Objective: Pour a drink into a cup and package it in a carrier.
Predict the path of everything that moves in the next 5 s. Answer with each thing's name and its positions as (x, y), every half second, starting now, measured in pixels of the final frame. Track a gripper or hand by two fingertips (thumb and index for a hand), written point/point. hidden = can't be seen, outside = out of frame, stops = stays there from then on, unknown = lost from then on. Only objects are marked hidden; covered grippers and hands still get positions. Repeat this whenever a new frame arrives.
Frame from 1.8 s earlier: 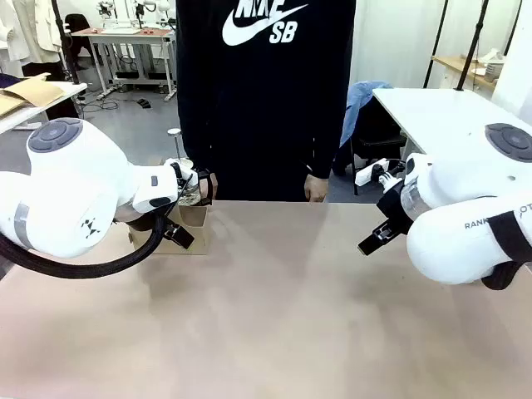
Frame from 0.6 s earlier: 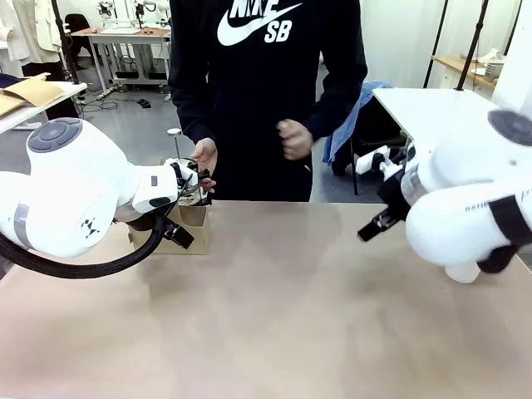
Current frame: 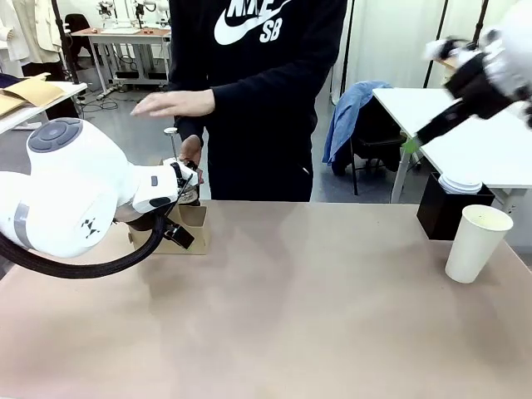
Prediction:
glass French press: (182, 181) (182, 181) (182, 181) (182, 181) (182, 181) (182, 181) (185, 181) (199, 179) (210, 137) (189, 111) (184, 114)
white paper cup: (476, 244) (476, 244) (476, 244) (476, 244) (476, 244) (476, 244) (476, 244) (476, 244) (468, 239) stops
hand on the left: (180, 159)/(193, 168) (178, 158)/(189, 165) (178, 158)/(189, 165) (178, 159)/(188, 166) (178, 159)/(188, 166) (178, 159)/(188, 166) (181, 158)/(190, 166) (193, 153)/(199, 164) (206, 106)/(204, 117) outside outside
hand on the right: (150, 114)/(130, 113) (152, 122)/(134, 146) (151, 121)/(136, 151) (153, 125)/(140, 157) (154, 131)/(146, 158) (155, 139)/(153, 156) (163, 140)/(158, 157) (187, 131)/(175, 154) (202, 90)/(186, 109) (177, 64)/(166, 73) (170, 65)/(160, 75)
robot's right gripper: (426, 137)/(402, 149) (526, 139)/(525, 151) (526, 178)/(530, 195) outside outside (513, 229)/(521, 250) (499, 227)/(504, 246) (485, 229)/(490, 248) (467, 228)/(469, 246) (453, 229)/(455, 247) (447, 230)/(449, 245)

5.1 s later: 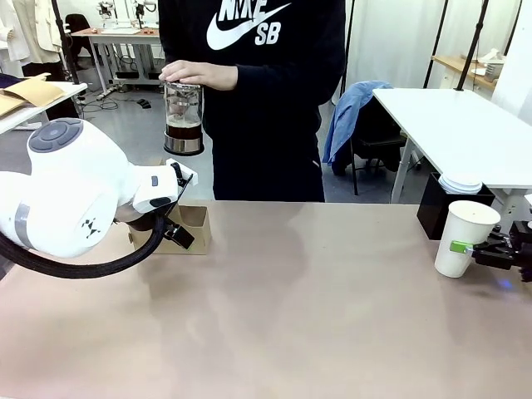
glass French press: (184, 116) (206, 112) (230, 110) (249, 111) (281, 121) (318, 131) (322, 134) (323, 133) (325, 132) (327, 132) (323, 137)
white paper cup: (464, 239) (458, 218) (395, 178) (358, 172) (353, 177) stops
hand on the left: outside (202, 83)/(194, 96) (221, 79)/(214, 96) (241, 75)/(234, 97) (275, 88)/(268, 103) (318, 102)/(312, 112) (334, 104)/(326, 113) (339, 105)/(333, 113) (343, 101)/(337, 112) (345, 101)/(338, 113) (331, 102)/(324, 117)
hand on the right: (170, 67)/(160, 77) (197, 65)/(185, 70) (233, 62)/(220, 68) (256, 57)/(250, 69) (288, 69)/(291, 82) (331, 92)/(345, 102) (343, 101)/(361, 117) (344, 106)/(364, 125) (345, 108)/(365, 129) (346, 107)/(365, 129) (339, 104)/(358, 118)
robot's right gripper: (447, 230)/(449, 245) (447, 218)/(445, 232) (391, 169)/(380, 177) (348, 165)/(335, 172) (347, 171)/(335, 178) stops

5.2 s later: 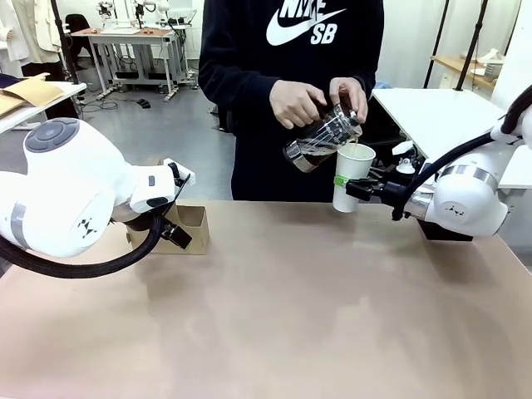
glass French press: (322, 139) (271, 141) (199, 168) (175, 183) stops
white plastic lid: hidden hidden hidden hidden hidden hidden hidden hidden (405, 105) (394, 116) (375, 134)
hand on the left: (325, 103)/(318, 119) (263, 107)/(258, 124) (194, 136)/(201, 150) (172, 155)/(182, 166) (188, 169)/(191, 179) (225, 199)/(217, 205) (231, 199)/(224, 206) (266, 190)/(269, 194) (307, 176)/(309, 195) (325, 169)/(327, 196) (327, 167)/(331, 194)
hand on the right: (336, 102)/(356, 113) (278, 99)/(277, 105) (228, 118)/(221, 125) (289, 127)/(285, 134) (373, 148)/(375, 159) (343, 176)/(348, 184) (391, 164)/(399, 168) (430, 169)/(446, 175) (404, 118)/(427, 136) (378, 100)/(406, 124) (363, 113)/(395, 138)

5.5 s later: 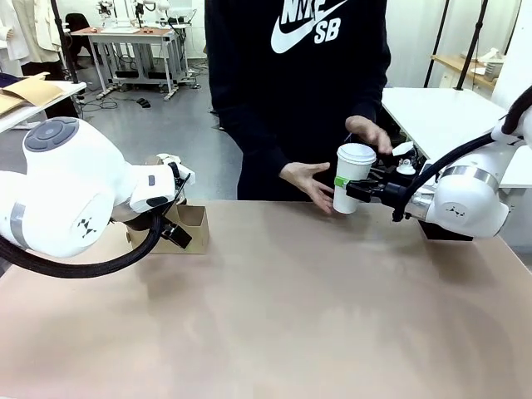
glass French press: (175, 184) (175, 184) (175, 184) (211, 175) (255, 164) (337, 135) (416, 111) (431, 96) (444, 100) (456, 104) (461, 105)
white paper cup: (352, 179) (352, 179) (352, 179) (357, 154) (363, 124) (377, 89) (385, 87) stops
white plastic lid: (357, 153) (357, 153) (357, 153) (362, 125) (369, 89) (386, 45) (394, 41) stops
hand on the left: (329, 165)/(334, 192) (258, 161)/(264, 181) (186, 157)/(194, 169) (205, 147)/(210, 160) (247, 135)/(246, 151) (325, 110)/(321, 126) outside outside outside outside outside
hand on the right: (348, 127)/(383, 151) (338, 159)/(360, 174) (329, 190)/(336, 197) (325, 182)/(330, 187) (324, 165)/(327, 170) outside outside outside outside outside outside
robot's left gripper: (189, 247)/(162, 229) (189, 247)/(162, 229) (189, 247)/(162, 229) (189, 247)/(162, 229) (189, 247)/(162, 228) (189, 247)/(163, 228) (189, 247)/(163, 228) (189, 247)/(163, 228) (188, 242)/(161, 223) (170, 184)/(136, 170) (168, 159)/(130, 151)
robot's right gripper: (348, 172)/(335, 180) (348, 172)/(335, 179) (348, 172)/(335, 179) (348, 172)/(336, 179) (354, 131)/(343, 139) (368, 81)/(357, 87) (375, 79)/(365, 86) stops

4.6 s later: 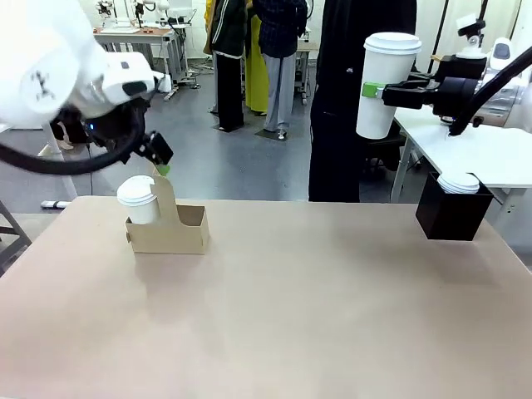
brown cardboard cup carrier: (167, 221) (167, 221) (167, 221) (167, 221) (165, 222) (169, 217) (179, 206) (225, 236) (266, 265) (284, 273) (284, 275)
white paper cup with lid: (144, 210) (144, 210) (144, 210) (144, 210) (142, 210) (145, 204) (150, 194) (196, 222) (238, 251) (258, 260) (260, 262)
robot's left gripper: (167, 174)/(132, 161) (170, 160)/(133, 154) (174, 177)/(149, 175) (169, 176)/(153, 175) (162, 176)/(161, 176) (162, 176)/(161, 176) (166, 154)/(165, 154) (217, 179)/(216, 179) (273, 216)/(272, 216) (286, 222)/(285, 222) (289, 225)/(288, 225)

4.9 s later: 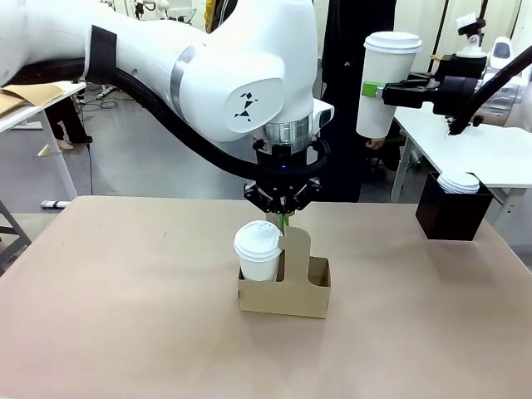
white paper cup: (384, 88) (382, 92) (381, 96) (372, 138) (363, 180) (349, 200) (331, 216) (324, 230) (319, 241) (318, 254) (318, 262)
white plastic lid: (393, 42) (391, 47) (389, 52) (379, 98) (370, 144) (354, 166) (335, 181) (328, 196) (323, 209) (322, 226) (322, 238)
hand on the left: (382, 144)/(377, 150) outside outside outside (263, 145)/(258, 150) (265, 145)/(261, 150) (265, 154)/(261, 159) (254, 171)/(251, 176) (232, 193)/(227, 198) (226, 198)/(220, 203) (228, 198)/(223, 204)
hand on the right: outside outside outside outside (338, 140)/(341, 145) (334, 150)/(338, 155) (344, 163)/(346, 170) (340, 176)/(341, 183) (327, 187)/(328, 193) (331, 194)/(332, 199) (327, 198)/(332, 203)
robot's left gripper: (288, 226)/(286, 226) (303, 223)/(275, 224) (309, 202)/(266, 204) (277, 171)/(233, 163) (200, 188)/(168, 174) (190, 199)/(161, 183) (155, 229)/(144, 205) (148, 240)/(145, 215) stops
robot's right gripper: (374, 80)/(363, 86) (374, 80)/(363, 86) (371, 89)/(361, 95) (347, 159)/(349, 171) (342, 189)/(349, 204) (332, 191)/(340, 208) (306, 206)/(318, 225) (303, 224)/(316, 242) (297, 231)/(311, 249) (298, 248)/(313, 269) (297, 256)/(315, 280)

